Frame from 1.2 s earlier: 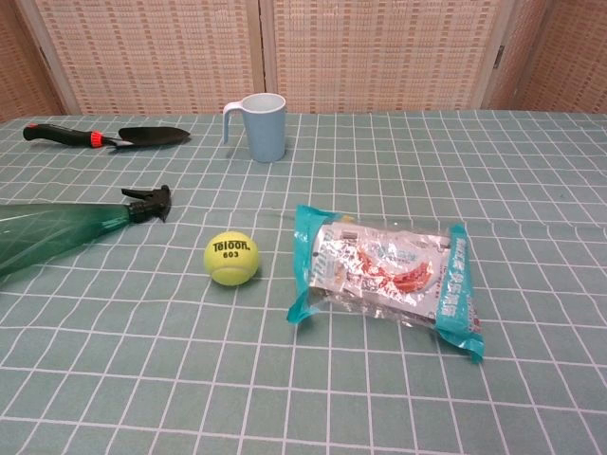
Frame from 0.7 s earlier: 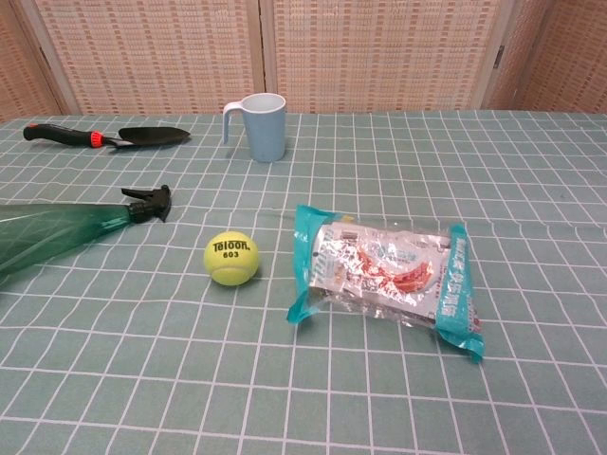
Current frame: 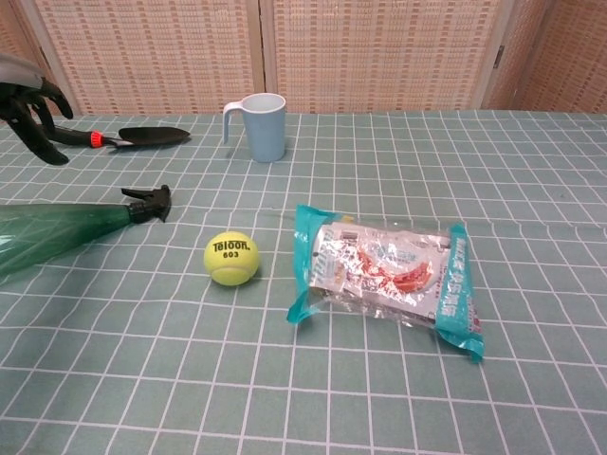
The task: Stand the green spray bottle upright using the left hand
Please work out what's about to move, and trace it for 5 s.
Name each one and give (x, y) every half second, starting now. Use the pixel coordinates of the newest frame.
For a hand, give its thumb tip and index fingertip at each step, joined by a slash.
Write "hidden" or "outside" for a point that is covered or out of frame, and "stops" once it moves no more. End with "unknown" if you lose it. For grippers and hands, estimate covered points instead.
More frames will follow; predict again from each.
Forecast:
green spray bottle: (63, 230) (63, 230) (63, 230) (63, 230) (63, 230) (63, 230) (57, 231) (127, 130) (129, 72) (105, 78) (93, 101)
left robot hand: (65, 161)/(71, 117) (74, 140)/(130, 105) (110, 175)/(161, 138) (121, 193)/(174, 146) (128, 204)/(179, 148) (121, 214)/(172, 154) (116, 212)/(167, 150) (172, 92)/(155, 76) (150, 16)/(120, 4) (96, 21)/(70, 6) (81, 56)/(57, 36)

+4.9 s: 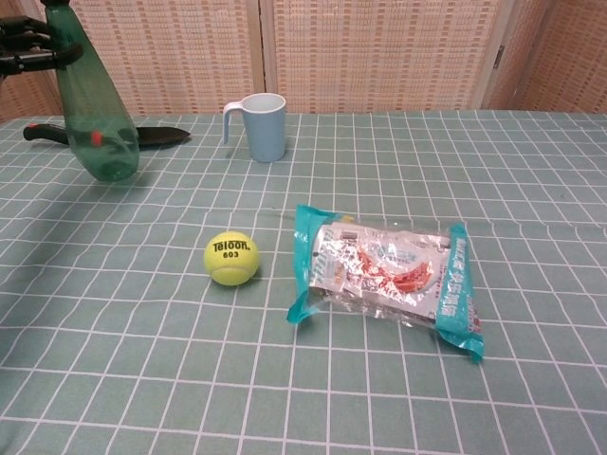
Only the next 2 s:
green spray bottle: (92, 97) (95, 118) (94, 117) (81, 116) (81, 117)
left robot hand: (80, 50)/(54, 30) (88, 78)/(66, 60) (87, 77)/(48, 32) (68, 73)/(36, 24) (27, 86)/(0, 38)

